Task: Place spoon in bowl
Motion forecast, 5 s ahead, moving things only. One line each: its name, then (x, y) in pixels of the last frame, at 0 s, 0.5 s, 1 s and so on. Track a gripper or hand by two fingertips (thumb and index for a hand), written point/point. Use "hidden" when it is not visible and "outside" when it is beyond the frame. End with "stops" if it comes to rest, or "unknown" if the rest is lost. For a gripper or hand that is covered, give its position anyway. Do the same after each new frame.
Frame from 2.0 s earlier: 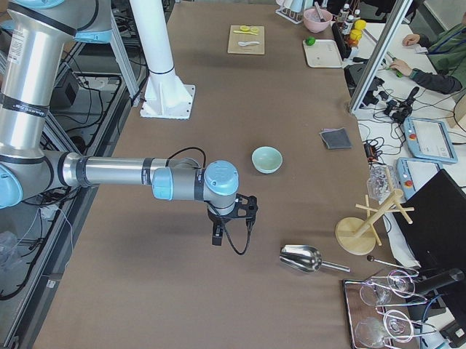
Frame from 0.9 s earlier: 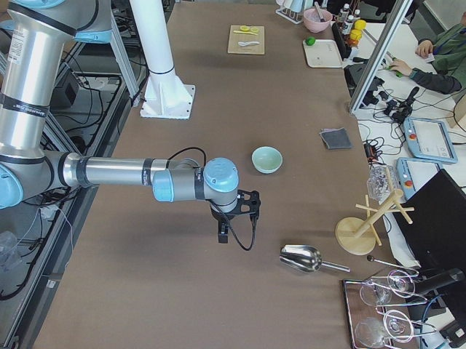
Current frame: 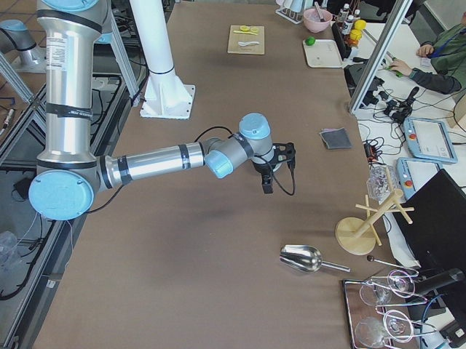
light green bowl: hidden hidden (267, 159) (270, 155) (273, 151) (274, 128) (265, 106) (254, 96) stops
hand on the right: (425, 55)/(419, 56) (425, 55)/(419, 56) (425, 55)/(419, 55) (424, 53)/(419, 54) (424, 51)/(419, 52) (424, 54)/(419, 55) (422, 56)/(417, 56) (420, 55)/(415, 55) (424, 53)/(419, 55) (422, 47)/(417, 47) (424, 43)/(418, 41)
robot's left gripper: outside outside/(264, 3) outside/(263, 3) outside/(262, 4) outside/(262, 4) (268, 0)/(262, 4) (268, 1)/(262, 5) (268, 2)/(261, 6) (267, 4)/(261, 7) (263, 13)/(260, 16) (258, 29)/(259, 33)
robot's right gripper: (269, 172)/(270, 193) (271, 155)/(269, 172) (270, 162)/(267, 176) (269, 167)/(267, 176) (270, 165)/(270, 166) (273, 138)/(272, 139) (259, 111)/(259, 112) (250, 105)/(249, 105) (257, 98)/(252, 106) (266, 100)/(261, 113) (269, 127)/(269, 142)

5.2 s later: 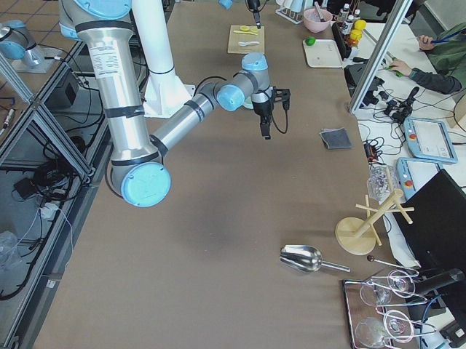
white spoon: (248, 44) (248, 44) (248, 44) (248, 44) (251, 45) (254, 53) (256, 67) (256, 79) (256, 91) (256, 96) (256, 96)
hand on the right: (424, 42)/(419, 39) (424, 46)/(418, 44) (423, 50)/(417, 49) (422, 54)/(416, 54) stops
robot's left gripper: (257, 33)/(258, 38) (255, 39)/(257, 44) (254, 41)/(254, 45) (253, 45)/(253, 47) (254, 46)/(254, 47) (261, 54)/(262, 55) (258, 79)/(259, 79) (256, 90)/(257, 91) (254, 90)/(257, 91) (250, 73)/(252, 76) (255, 40)/(254, 45)
robot's right gripper: (269, 138)/(271, 155) (268, 165)/(272, 186) (265, 173)/(270, 195) (265, 173)/(270, 195) (265, 174)/(270, 196) (257, 189)/(262, 211) (256, 197)/(260, 221) (254, 199)/(259, 222) (254, 199)/(258, 223) (253, 200)/(257, 224) (248, 205)/(251, 228)

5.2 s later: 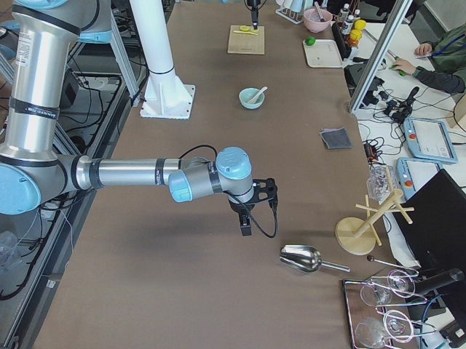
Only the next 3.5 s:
green-handled reacher stick: (385, 49) (385, 49) (385, 49) (385, 49) (385, 49) (387, 49) (394, 46) (412, 36)
hand on the left: (396, 59)/(392, 65) (396, 59)/(392, 65) (396, 59)/(392, 65) (396, 59)/(392, 65) (396, 59)/(392, 64) (397, 58)/(393, 63) (401, 56)/(397, 60) (409, 51)/(403, 55)
robot's left gripper: (257, 28)/(256, 33) (260, 2)/(259, 7) outside/(252, 4) outside/(249, 4) stops
robot's right gripper: (246, 207)/(249, 231) (240, 217)/(242, 241) (239, 221)/(239, 245) (238, 222)/(239, 246) (238, 222)/(239, 246) (238, 221)/(239, 246) (237, 218)/(238, 242) (237, 215)/(237, 240)

